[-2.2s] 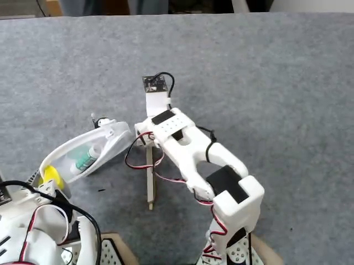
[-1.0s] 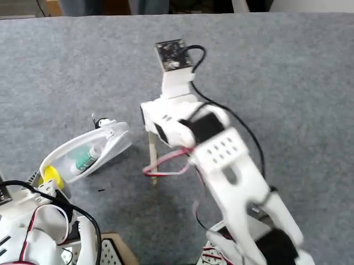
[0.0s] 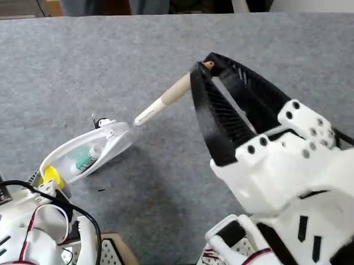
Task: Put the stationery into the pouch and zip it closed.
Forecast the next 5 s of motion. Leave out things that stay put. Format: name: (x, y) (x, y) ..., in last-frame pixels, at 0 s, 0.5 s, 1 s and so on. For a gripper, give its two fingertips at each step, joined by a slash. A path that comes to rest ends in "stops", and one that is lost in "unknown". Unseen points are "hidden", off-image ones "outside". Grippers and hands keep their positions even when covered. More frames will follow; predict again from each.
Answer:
beige pen: (173, 93) (88, 136) (75, 135) hidden hidden hidden (91, 163) (96, 167) (102, 172) (108, 173) (122, 176)
translucent mesh zipper pouch: (88, 152) (88, 152) (88, 152) (88, 152) (88, 152) (88, 152) (88, 152) (96, 156) (108, 163) (118, 169) (133, 173)
green and white glue stick: (86, 160) (86, 160) (86, 160) (86, 160) (86, 160) (86, 160) (86, 160) (90, 161) (96, 162) (101, 162) hidden
blue pen: hidden hidden hidden hidden hidden hidden hidden hidden (113, 164) (120, 167) (132, 171)
left gripper: (43, 167)/(49, 166) (43, 167)/(49, 166) (43, 167)/(49, 166) (43, 167)/(49, 166) (43, 167)/(49, 166) (43, 167)/(49, 166) (43, 167)/(49, 166) (51, 166)/(57, 165) (63, 163)/(69, 164) (73, 160)/(80, 163) (91, 161)/(96, 165)
right gripper: (198, 63)/(210, 56) (82, 100)/(92, 88) (48, 100)/(57, 90) (34, 101)/(49, 82) (33, 101)/(58, 70) (33, 101)/(68, 57) (69, 99)/(109, 57) (123, 126)/(155, 85) (164, 164)/(182, 119) (168, 164)/(187, 118) (180, 152)/(207, 110)

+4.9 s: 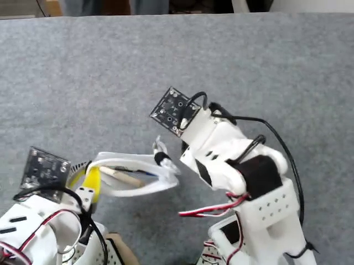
beige pen: (122, 176) (123, 176) (126, 182) (127, 181) (131, 176) (133, 180) (134, 181) (134, 182) (133, 186) (134, 185) (132, 178)
left gripper: (90, 162)/(96, 167) (93, 154)/(99, 158) (95, 155)/(101, 160) (95, 155)/(102, 160) (98, 155)/(111, 161) (98, 156)/(118, 165) (98, 156)/(118, 165) (98, 156)/(118, 165) (98, 156)/(118, 166) (98, 155)/(118, 166) (96, 154)/(122, 167)
right gripper: (183, 147)/(211, 104) (166, 174)/(192, 131) (152, 179)/(166, 135) (149, 174)/(154, 167) (148, 160)/(155, 152) (162, 161)/(172, 143) (169, 171)/(186, 126) (172, 182)/(188, 117) (163, 188)/(166, 149) (162, 183)/(166, 174) (161, 170)/(164, 161)

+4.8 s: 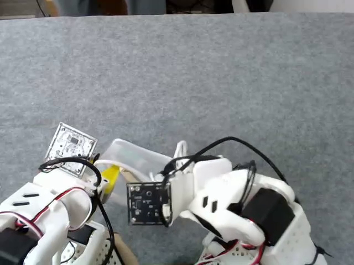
beige pen: (134, 183) (129, 169) (124, 155) (145, 226) stops
translucent mesh zipper pouch: (140, 176) (133, 161) (126, 145) (149, 210) stops
green and white glue stick: hidden hidden (120, 144) (137, 205) (140, 205) stops
left gripper: (98, 155)/(118, 165) (93, 153)/(128, 169) (87, 151)/(137, 173) (78, 150)/(132, 169) (79, 150)/(132, 169) (77, 158)/(130, 180) (82, 158)/(133, 180) (87, 158)/(136, 181) stops
right gripper: (160, 180)/(164, 171) (162, 155)/(164, 146) (164, 130)/(164, 121) (206, 106)/(211, 101) (199, 173)/(206, 167) (186, 190)/(195, 187) (191, 201)/(199, 194) (196, 212)/(203, 202) (197, 213)/(204, 204) (195, 179)/(201, 173) (192, 158)/(198, 154)

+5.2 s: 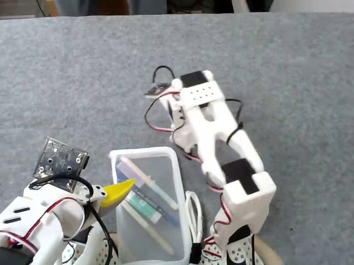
beige pen: (147, 226) (146, 227) (148, 220) (154, 204) (159, 196) (160, 193) (163, 178) (176, 156) (192, 139) stops
translucent mesh zipper pouch: (151, 208) (152, 208) (155, 202) (161, 188) (165, 179) (167, 176) (172, 165) (188, 147) (207, 131) stops
green and white glue stick: (142, 205) (141, 205) (144, 199) (151, 184) (157, 174) (158, 172) (165, 159) (183, 140) (204, 125) stops
blue pen: (149, 201) (149, 201) (152, 195) (159, 180) (164, 171) (166, 169) (172, 156) (191, 140) (212, 128) stops
left gripper: (87, 157)/(135, 180) (85, 157)/(130, 180) (85, 156)/(129, 180) (92, 155)/(133, 178) (97, 152)/(138, 173) (97, 152)/(138, 173) (96, 151)/(137, 171) stops
right gripper: (191, 153)/(197, 149) (173, 170)/(180, 165) (171, 169)/(178, 163) (194, 141)/(203, 136) (210, 130)/(218, 126) (181, 149)/(189, 143) (203, 130)/(211, 126) (244, 119)/(252, 117) (279, 122)/(288, 121) (252, 147)/(261, 144) (202, 199)/(211, 193)

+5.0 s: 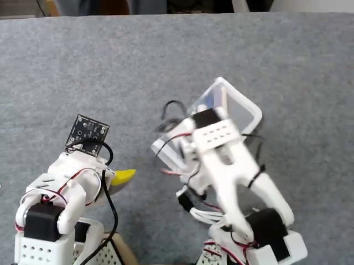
left gripper: (95, 150)/(136, 170) (91, 149)/(134, 168) (83, 147)/(126, 165) (79, 146)/(122, 163) (79, 146)/(122, 163) (79, 146)/(121, 162) (76, 145)/(120, 161) (74, 145)/(119, 160) stops
right gripper: (202, 199)/(211, 193) (188, 212)/(200, 191) (183, 215)/(198, 189) (183, 218)/(199, 193) (188, 223)/(201, 200) (188, 221)/(200, 202) (181, 212)/(193, 191) (177, 208)/(190, 184) (179, 210)/(192, 184) (178, 211)/(191, 185) (176, 213)/(189, 188)

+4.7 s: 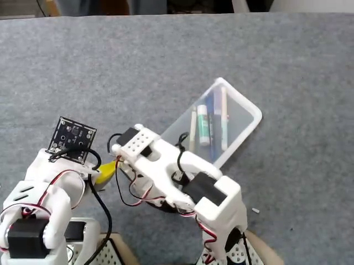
beige pen: (192, 139) (192, 139) (192, 139) (191, 139) (191, 139) (191, 139) (191, 139) (192, 135) (193, 131) (193, 128) (193, 128)
translucent mesh zipper pouch: (207, 131) (207, 131) (207, 131) (206, 132) (206, 132) (206, 132) (206, 132) (207, 128) (207, 123) (207, 120) (207, 120)
green and white glue stick: (204, 125) (204, 125) (204, 125) (203, 126) (203, 126) (203, 126) (203, 126) (204, 122) (204, 118) (205, 115) (205, 115)
blue pen: (212, 128) (212, 128) (212, 128) (211, 129) (211, 129) (211, 129) (211, 129) (212, 125) (212, 121) (212, 118) (212, 118)
left gripper: (74, 145)/(118, 160) (71, 144)/(117, 160) (69, 142)/(115, 161) (69, 142)/(115, 161) (69, 142)/(115, 160) (69, 142)/(115, 160) (54, 138)/(111, 155) stops
right gripper: (176, 213)/(189, 187) (176, 213)/(189, 189) (176, 212)/(184, 202) (177, 210)/(183, 203) (174, 206)/(180, 200) (174, 208)/(181, 200) (172, 213)/(184, 190) (171, 207)/(182, 189) (170, 201)/(181, 188) (168, 197)/(178, 188) (163, 202)/(172, 194)

